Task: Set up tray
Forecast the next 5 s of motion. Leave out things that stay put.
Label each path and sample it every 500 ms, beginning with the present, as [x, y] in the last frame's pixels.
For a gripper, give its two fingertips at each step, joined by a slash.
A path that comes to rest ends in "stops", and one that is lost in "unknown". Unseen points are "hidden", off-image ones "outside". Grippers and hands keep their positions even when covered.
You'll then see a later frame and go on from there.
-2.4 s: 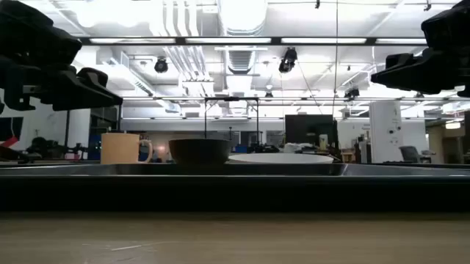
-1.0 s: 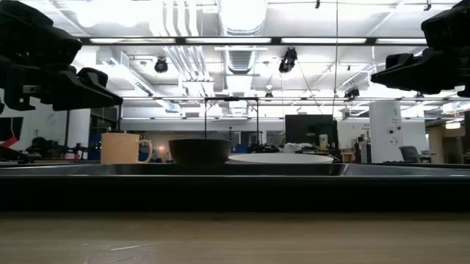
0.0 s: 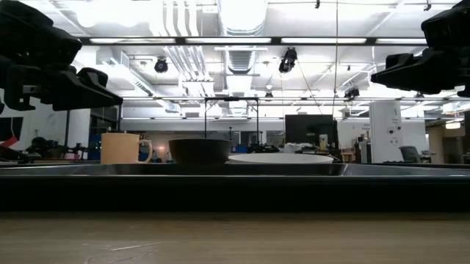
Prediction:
robot's left gripper: [117, 106]/[112, 107] [117, 106]/[112, 107] [117, 105]/[112, 107] [121, 98]/[117, 100] [135, 8]/[134, 6] [142, 21]/[145, 19] [124, 58]/[129, 57] [117, 94]/[122, 94] [113, 117]/[118, 117] [120, 129]/[124, 130] [122, 129]/[126, 130]

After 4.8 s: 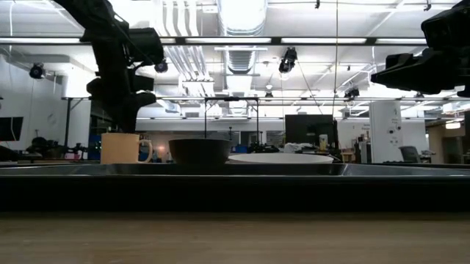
peach mug: [123, 150] [123, 150] [123, 150] [123, 149] [123, 146] [135, 133] [136, 126] [133, 133] [135, 142] [140, 146] [137, 149]
robot's left gripper: [122, 129]/[126, 130] [120, 133]/[124, 134] [122, 133]/[125, 135] [121, 135]/[122, 136] [125, 133]/[125, 133] [134, 113]/[134, 113] [136, 98]/[136, 98] [129, 105]/[129, 105] [133, 117]/[133, 117] [138, 119]/[138, 119] [136, 123]/[136, 123]

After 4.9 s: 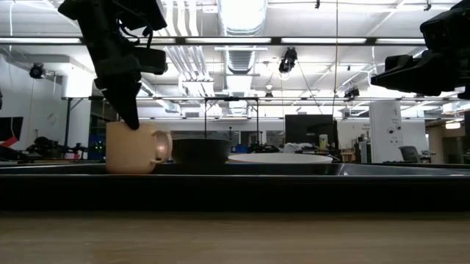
robot's left gripper: [135, 123]/[135, 123] [137, 123]/[137, 123] [137, 123]/[137, 123] [137, 123]/[137, 123] [137, 123]/[137, 123] [138, 123]/[138, 123] [137, 123]/[140, 123] [144, 113]/[136, 116] [175, 60]/[171, 50] [154, 32]/[134, 14] [135, 34]/[113, 14]

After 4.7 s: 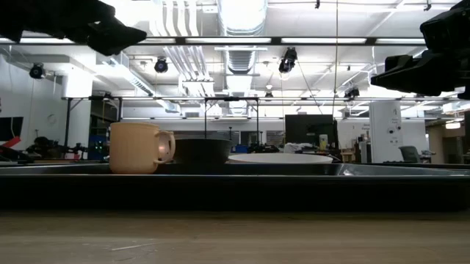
robot's left gripper: [143, 31]/[122, 12] [130, 23]/[108, 1] [110, 18]/outside [114, 36]/[89, 17] [114, 61]/[89, 51] [114, 69]/[88, 62] [115, 82]/[87, 77] [118, 62]/[93, 51] [114, 55]/[89, 36] [111, 62]/[85, 42] [112, 64]/[86, 45]

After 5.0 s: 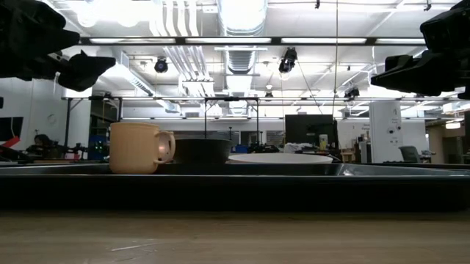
robot's left gripper: [112, 64]/[86, 45] [113, 79]/[88, 62] [115, 67]/[90, 49] stops
robot's right gripper: [376, 84]/[371, 83] [376, 83]/[371, 83] [376, 84]/[371, 83] [376, 84]/[371, 83] [376, 83]/[371, 83] [372, 62]/[368, 62] [372, 30]/[369, 32] [367, 19]/[364, 21] [349, 27]/[347, 28] [333, 39]/[333, 39] [319, 73]/[319, 74]

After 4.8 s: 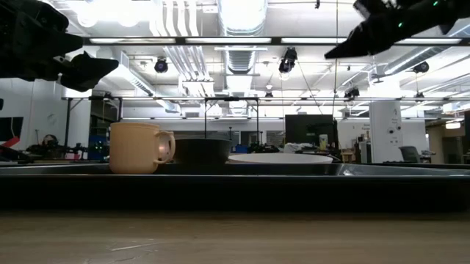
white plate: [281, 159] [281, 159] [281, 159] [281, 159] [281, 159] [281, 159] [281, 159] [281, 159] [286, 158] [296, 157] [291, 130]
robot's right gripper: [323, 60]/[323, 60] [319, 85]/[318, 85] [319, 96]/[318, 96] [323, 105]/[318, 103] [328, 132]/[320, 128] [334, 156]/[324, 151] [328, 169]/[318, 163] [326, 175]/[317, 169] [320, 171]/[320, 171] [315, 163]/[315, 163] [307, 128]/[307, 128]

